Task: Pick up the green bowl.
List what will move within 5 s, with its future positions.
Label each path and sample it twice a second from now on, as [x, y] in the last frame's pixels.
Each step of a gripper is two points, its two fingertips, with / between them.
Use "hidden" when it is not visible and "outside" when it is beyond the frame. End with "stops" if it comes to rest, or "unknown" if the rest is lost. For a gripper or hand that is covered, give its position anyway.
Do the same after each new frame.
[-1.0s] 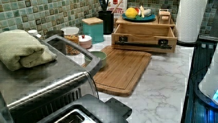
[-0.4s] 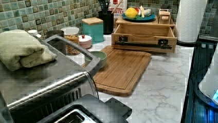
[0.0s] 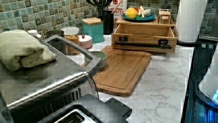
green bowl: [96, 60] [96, 60] [96, 60] [96, 60] [96, 60] [96, 60] [96, 60] [96, 60] [95, 60] [101, 58] [102, 46]
black robot gripper: [102, 23]/[108, 19] [102, 32]/[110, 29] [97, 37]/[110, 36] [88, 38]/[108, 38] [88, 47]/[106, 47] [95, 55]/[113, 56] [99, 59]/[119, 61] [101, 63]/[112, 65] [104, 63]/[107, 64] [110, 60]/[113, 62] [111, 48]/[114, 49]

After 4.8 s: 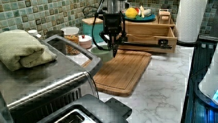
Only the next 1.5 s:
green bowl: [102, 54] [102, 34] [99, 15] [98, 4]
black robot gripper: [111, 56]/[114, 58] [111, 36]/[114, 37] [109, 17]/[112, 18] [108, 6]/[110, 7]

